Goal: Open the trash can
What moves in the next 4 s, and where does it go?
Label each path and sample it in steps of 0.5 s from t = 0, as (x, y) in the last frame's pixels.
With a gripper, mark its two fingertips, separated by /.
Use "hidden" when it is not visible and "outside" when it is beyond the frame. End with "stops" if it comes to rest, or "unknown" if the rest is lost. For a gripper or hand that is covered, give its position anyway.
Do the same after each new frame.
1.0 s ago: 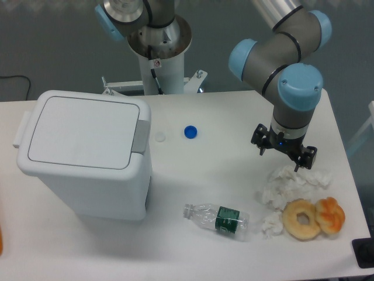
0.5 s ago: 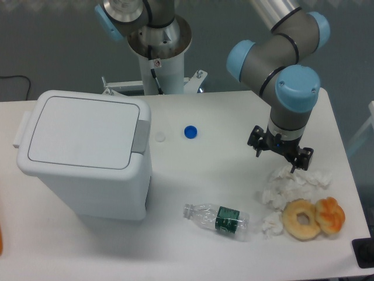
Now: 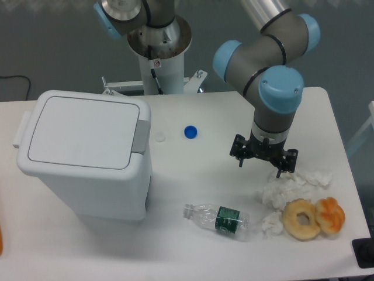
white trash can lid: (85, 132) (85, 132) (85, 132) (85, 132) (85, 132) (74, 121) (52, 108) (29, 104) (29, 104)
gripper: (274, 175)/(240, 165) (258, 171)/(221, 167) (199, 164)/(192, 164) (154, 151)/(154, 151) (144, 137)/(144, 137) (145, 140)/(145, 140) (145, 141)/(145, 141) (184, 139)/(139, 133) (267, 157)/(228, 159)

